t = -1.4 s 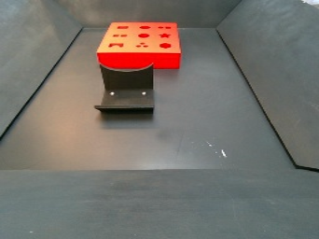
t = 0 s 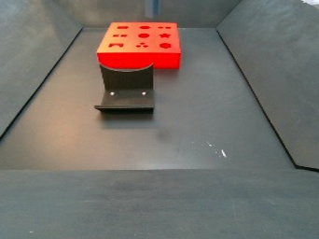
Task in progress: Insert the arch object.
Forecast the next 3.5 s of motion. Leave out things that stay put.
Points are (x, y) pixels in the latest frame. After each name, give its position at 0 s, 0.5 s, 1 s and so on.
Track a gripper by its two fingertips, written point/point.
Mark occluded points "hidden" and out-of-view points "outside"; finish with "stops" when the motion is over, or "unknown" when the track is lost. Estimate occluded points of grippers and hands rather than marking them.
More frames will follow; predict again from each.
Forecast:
blue arch peg: (152, 0) (149, 1) (137, 5) (128, 7) (119, 12) (113, 20) (111, 25) (116, 26)
robot gripper: outside outside (137, 1)/(138, 0) (127, 3)/(128, 1) (118, 8)/(119, 6) (111, 18)/(112, 15) (109, 22)/(110, 19) (115, 23)/(116, 21)

